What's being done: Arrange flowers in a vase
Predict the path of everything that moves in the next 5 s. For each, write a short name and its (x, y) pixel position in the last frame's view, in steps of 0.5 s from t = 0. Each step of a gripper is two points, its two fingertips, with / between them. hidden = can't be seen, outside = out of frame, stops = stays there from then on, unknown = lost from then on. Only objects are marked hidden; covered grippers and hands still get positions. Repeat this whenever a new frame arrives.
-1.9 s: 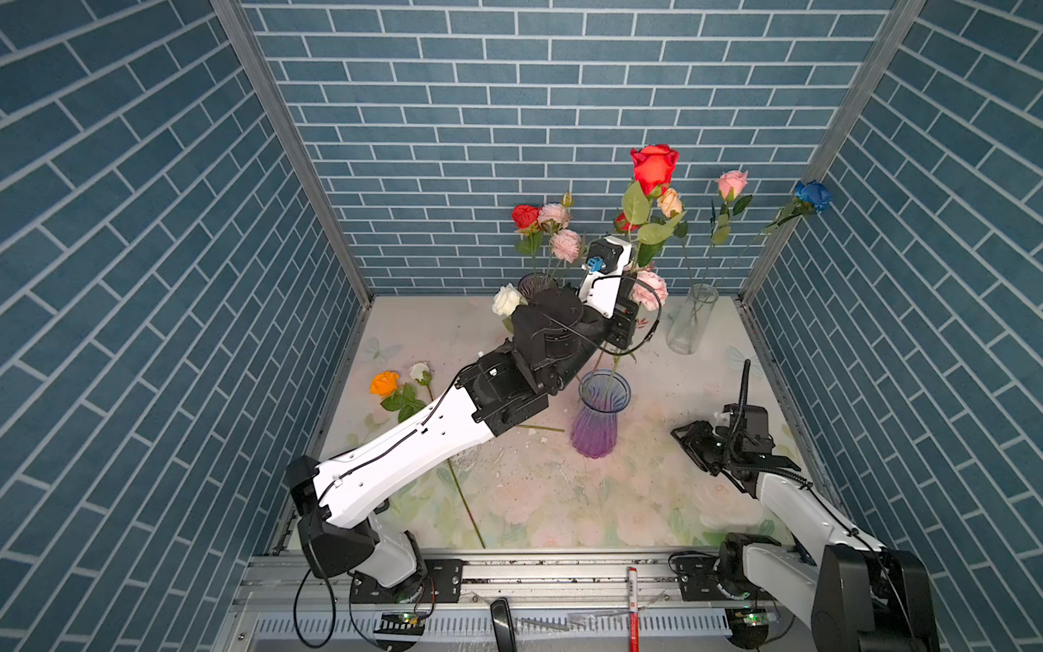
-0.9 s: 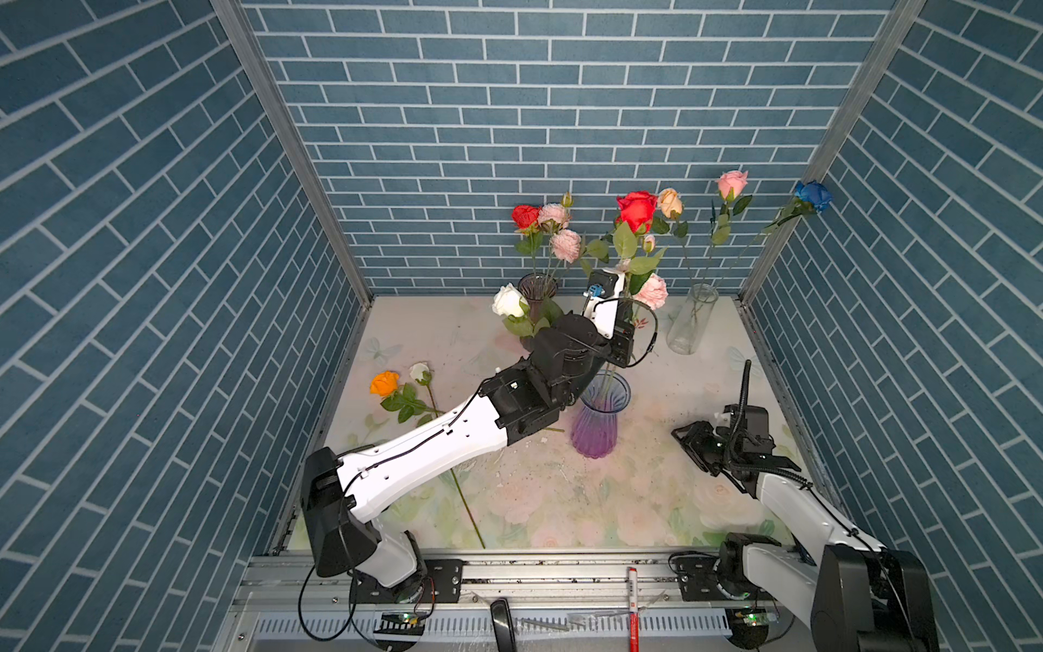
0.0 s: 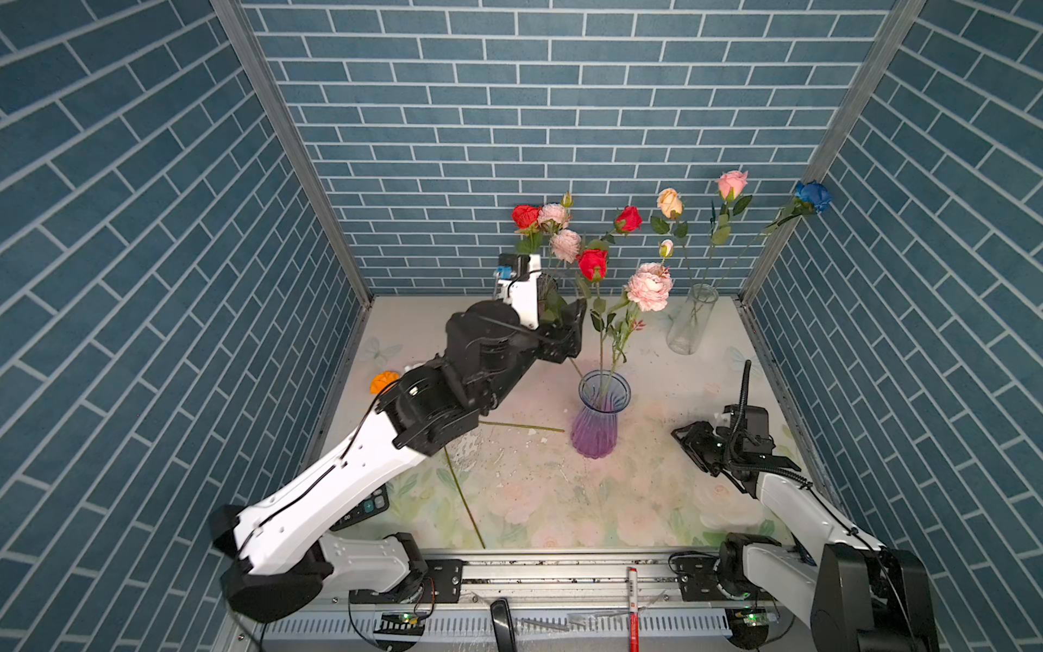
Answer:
white rose: (447, 452) (447, 452) (447, 452) (447, 451) (449, 441) (482, 352) (595, 265) (662, 276) (648, 314) (622, 345) (626, 348)
robot's left gripper: (541, 295)/(587, 301) (449, 382)/(485, 378) (436, 413)/(464, 404) (428, 427)/(449, 418) (438, 416)/(440, 415) (472, 314)/(474, 313) (628, 265)/(630, 267) (671, 283)/(674, 285) (647, 323)/(649, 325) (617, 318)/(643, 345) (623, 321)/(645, 348)

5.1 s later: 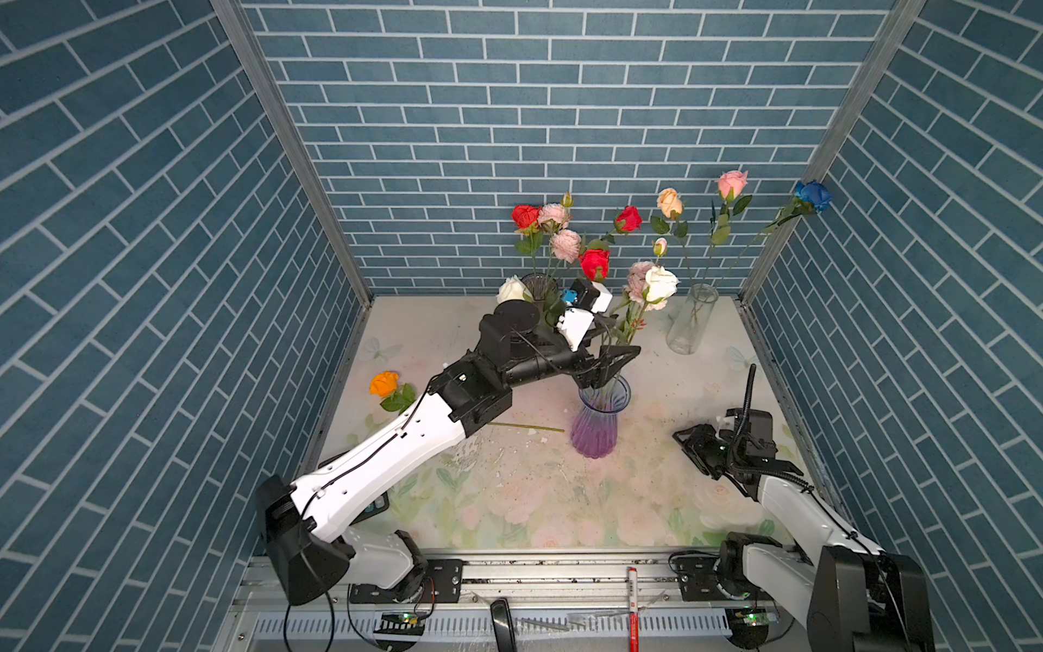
yellow-orange rose: (453, 409) (453, 409) (452, 408) (451, 408) (449, 410) (446, 411) (441, 347) (471, 288) (531, 258) (583, 255) (599, 272)
robot's left gripper: (617, 323)/(640, 350) (508, 374)/(534, 381) (436, 400)/(455, 387) (433, 423)/(446, 409) (439, 419)/(450, 405) (435, 417)/(436, 416) (423, 337)/(424, 335) (470, 293)/(472, 292) (529, 275)/(531, 274) (583, 280)/(585, 281) (591, 290)/(593, 291)

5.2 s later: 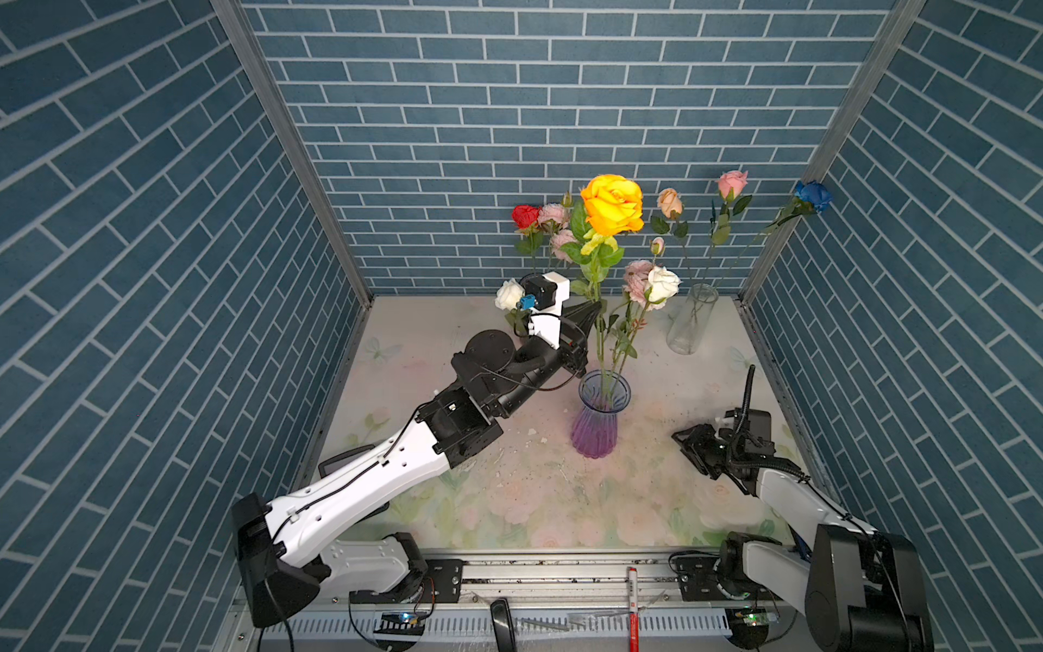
red rose: (598, 331) (598, 331) (598, 331) (598, 331) (598, 331) (598, 331) (601, 330) (605, 329) (606, 324) (600, 314) (598, 310)
white rose: (631, 347) (631, 347) (631, 347) (632, 347) (632, 347) (632, 347) (635, 347) (641, 346) (643, 341) (642, 330) (642, 326)
yellow-orange rose: (605, 282) (628, 343) (658, 389) (676, 400) (679, 397) (678, 398) (679, 397) (680, 397) (680, 389) (676, 371) (675, 363)
purple-blue glass vase: (598, 414) (598, 414) (598, 414) (598, 414) (598, 414) (598, 414) (600, 413) (603, 410) (604, 405) (601, 394) (600, 390)
robot's left gripper: (599, 303)/(601, 304) (593, 316)/(621, 332) (501, 333)/(546, 354) (508, 382)/(552, 403) (558, 403)/(588, 441) (571, 403)/(602, 436) (575, 411)/(604, 444) (577, 425)/(604, 455) (577, 423)/(602, 447) (577, 411)/(602, 432) (575, 408)/(602, 431)

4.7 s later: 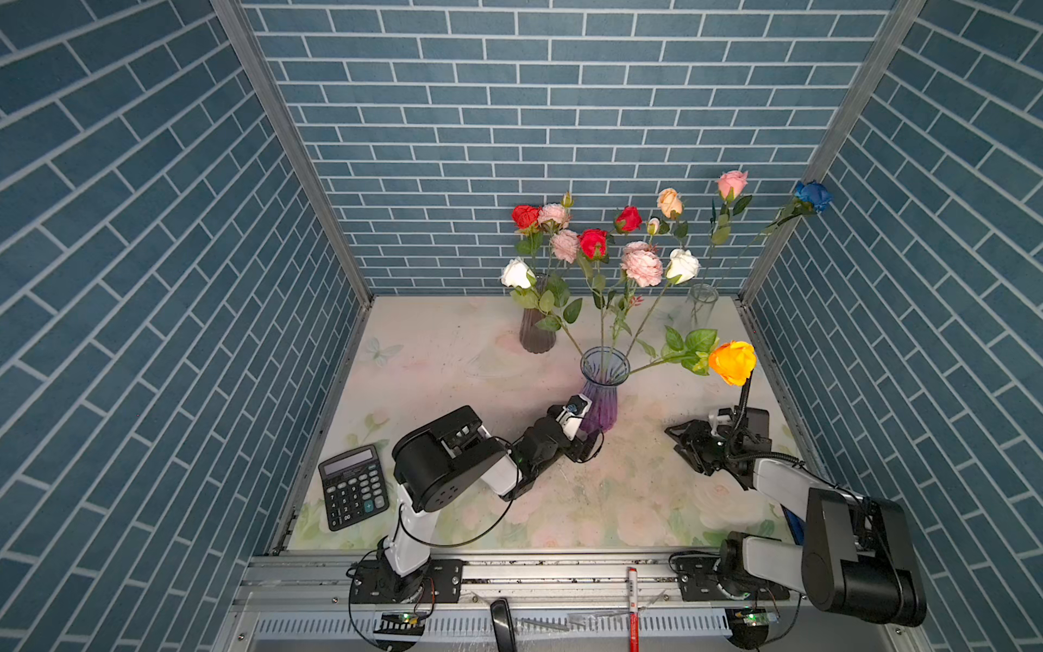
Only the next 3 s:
robot's left gripper: (575, 407)/(601, 428) (571, 413)/(600, 442) (521, 400)/(559, 425) (416, 400)/(465, 402) (396, 409)/(445, 404) (387, 420)/(433, 412) (401, 399)/(443, 395)
robot's right gripper: (666, 430)/(675, 446) (668, 430)/(676, 445) (672, 433)/(681, 448) (711, 391)/(725, 406) (732, 408)/(772, 429) (700, 396)/(738, 403) (703, 383)/(742, 392)

